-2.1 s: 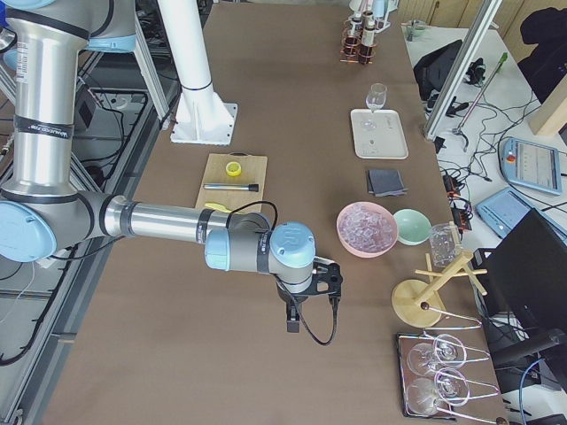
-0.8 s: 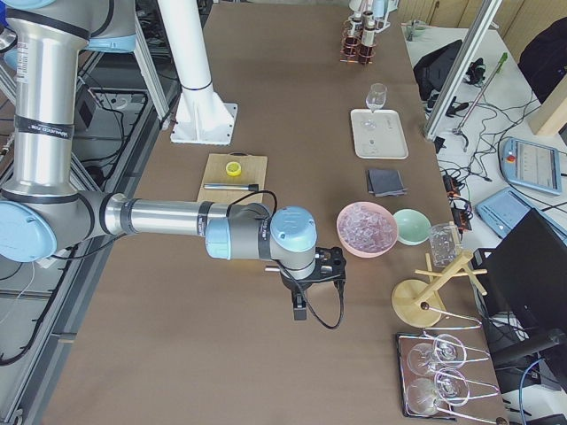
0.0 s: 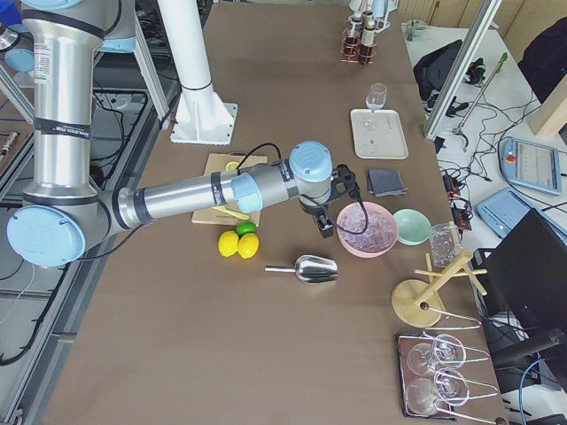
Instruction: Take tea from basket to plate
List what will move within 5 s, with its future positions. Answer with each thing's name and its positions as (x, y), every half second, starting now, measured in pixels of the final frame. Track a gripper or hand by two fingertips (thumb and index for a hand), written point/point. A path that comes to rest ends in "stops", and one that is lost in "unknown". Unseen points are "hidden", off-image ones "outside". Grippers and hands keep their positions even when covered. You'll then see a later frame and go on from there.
tea bottle with white cap: (367, 42) (367, 42) (367, 42) (367, 42) (367, 42) (367, 42) (367, 42) (367, 42) (366, 40) (361, 30) (346, 39)
copper wire basket: (358, 42) (358, 42) (358, 42) (358, 42) (358, 42) (358, 42) (358, 42) (358, 42) (357, 40) (353, 30) (335, 38)
tea bottle with white cap: (353, 35) (353, 35) (353, 35) (353, 35) (353, 35) (353, 35) (353, 35) (353, 35) (351, 33) (345, 22) (328, 29)
tea bottle with white cap: (366, 31) (366, 31) (366, 31) (366, 31) (366, 31) (366, 31) (366, 31) (366, 31) (365, 29) (361, 18) (346, 25)
robot's left gripper: outside/(308, 0) outside outside outside outside outside outside outside (360, 0)/(365, 0) outside outside
robot's right gripper: (311, 206)/(323, 233) (313, 150)/(335, 166) (322, 108)/(345, 119) (317, 84)/(339, 94) (313, 87)/(335, 94) (312, 100)/(334, 107) (312, 96)/(334, 106) (316, 95)/(339, 103) (317, 98)/(340, 103) (317, 101)/(340, 107) (317, 102)/(340, 108)

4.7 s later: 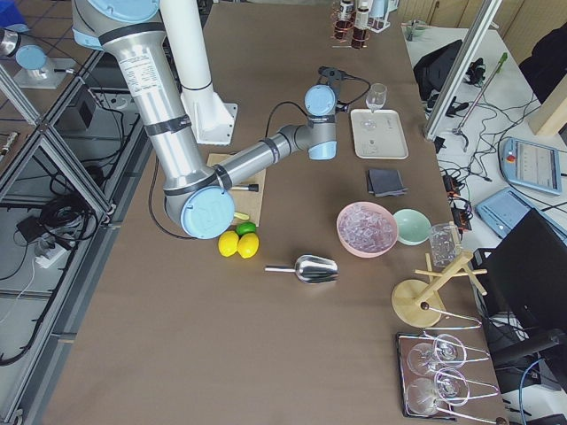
tea bottle with white cap: (360, 26) (337, 47) (314, 67) (299, 85) (299, 94) (300, 103) (300, 110) (300, 114) hidden hidden hidden
copper wire basket: (351, 27) (326, 45) (301, 64) (285, 79) (285, 86) (286, 94) (287, 102) (288, 107) stops
tea bottle with white cap: (343, 18) (319, 36) (295, 54) (279, 69) (280, 78) (281, 87) (280, 96) (279, 103) stops
tea bottle with white cap: (360, 14) (338, 32) (315, 49) (301, 64) (301, 73) (302, 81) (299, 87) (298, 92) stops
robot's left gripper: outside outside (305, 13)/(310, 14) (292, 37)/(296, 38) (294, 49)/(299, 50) (297, 55)/(302, 56) (296, 62)/(301, 63) (290, 69)/(295, 70) stops
robot's right gripper: (317, 101)/(340, 107) (317, 102)/(340, 109) (312, 111)/(336, 116) (309, 116)/(333, 122) (309, 115)/(333, 122) (309, 115)/(332, 121) (310, 116)/(333, 122) (311, 116)/(335, 123) (312, 113)/(335, 120) (310, 106)/(333, 112) (306, 89)/(330, 94)

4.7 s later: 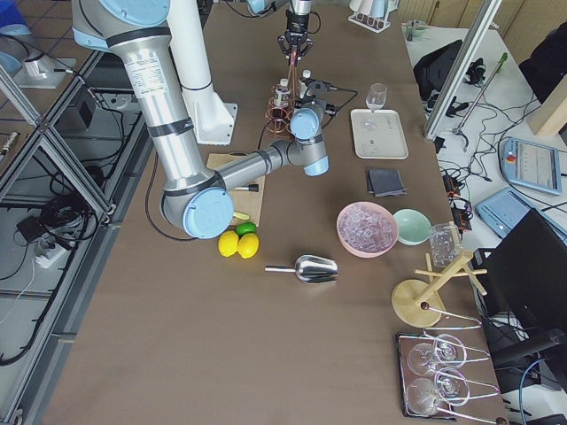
robot's right gripper: (308, 99)/(331, 105) (303, 86)/(326, 90) (292, 87)/(315, 91) (287, 92)/(309, 97) (287, 95)/(308, 100) (287, 95)/(308, 99) (290, 94)/(307, 98) (292, 91)/(307, 94) (294, 94)/(310, 97) (297, 95)/(310, 98) (300, 95)/(308, 97)

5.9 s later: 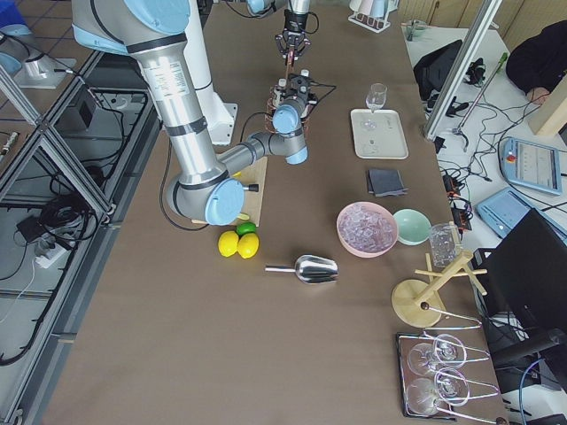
tea bottle with white cap: hidden hidden hidden (340, 84) (363, 101) (387, 117) (386, 123) (383, 128) (380, 130) stops
copper wire basket: (287, 109) (288, 109) (288, 109) (290, 109) (309, 86) (328, 63) (339, 48) (350, 34) (356, 27) (359, 29) (361, 31)
tea bottle with white cap: (280, 104) (281, 103) (281, 102) (283, 100) (302, 78) (321, 56) (331, 41) (341, 27) (348, 21) (351, 23) (355, 25)
tea bottle with white cap: (301, 94) hidden hidden hidden hidden (343, 47) (351, 35) (360, 22) (365, 17) (368, 19) (370, 21)
human hand: (545, 96)/(540, 104) (545, 95)/(541, 103) (546, 95)/(542, 103) (547, 95)/(542, 103) outside outside outside outside (558, 79)/(553, 85) (550, 88)/(547, 94) (543, 96)/(541, 102)
robot's left gripper: (285, 67)/(290, 67) (285, 67)/(290, 67) (285, 66)/(290, 67) (290, 61)/(295, 61) (311, 41)/(316, 42) (331, 16)/(336, 17) outside outside outside outside outside
robot's right gripper: (301, 89)/(308, 91) (307, 74)/(315, 77) (317, 56)/(326, 59) (343, 59)/(352, 62) (385, 79)/(393, 83) (395, 92)/(402, 96) (387, 103)/(393, 107) (388, 105)/(393, 109) (384, 106)/(390, 110) (383, 107)/(388, 111) (379, 103)/(391, 112)

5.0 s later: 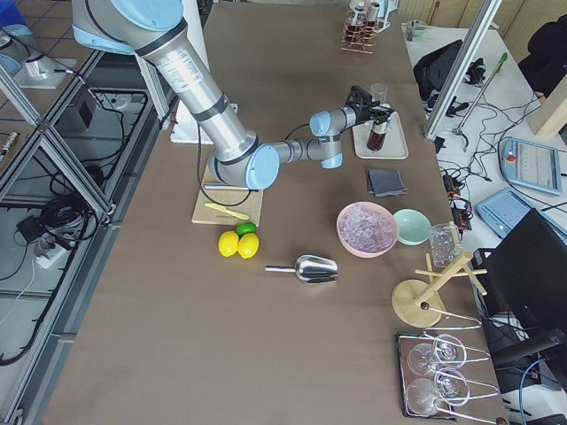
human hand: (543, 96)/(541, 102) (543, 94)/(541, 101) (542, 93)/(541, 100) (549, 87)/(545, 95) (556, 81)/(548, 89) (559, 70)/(552, 79) (559, 63)/(552, 71) (533, 78)/(528, 86) outside outside outside
robot's left gripper: outside outside outside outside outside outside outside/(315, 7) (311, 5)/(314, 14) stops
robot's right gripper: (380, 104)/(391, 111) (380, 99)/(396, 110) (381, 101)/(400, 111) (379, 113)/(398, 125) (372, 133)/(389, 149) (365, 162)/(374, 183) (361, 178)/(362, 201) (343, 216)/(339, 241) (323, 265)/(317, 293) (311, 288)/(307, 318) (309, 290)/(305, 321)

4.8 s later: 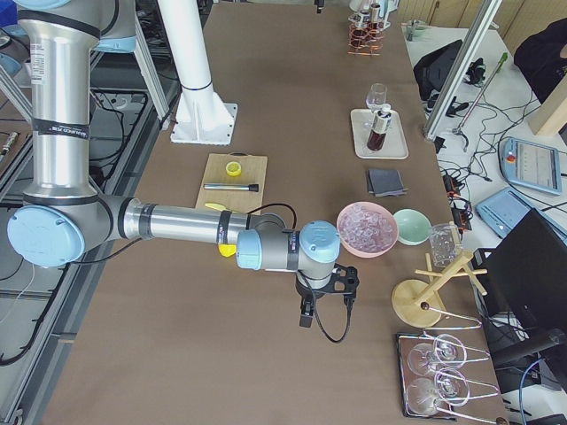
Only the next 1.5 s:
robot's left gripper: (314, 5)/(316, 13) (312, 2)/(313, 10) outside/(310, 5) outside/(308, 5)

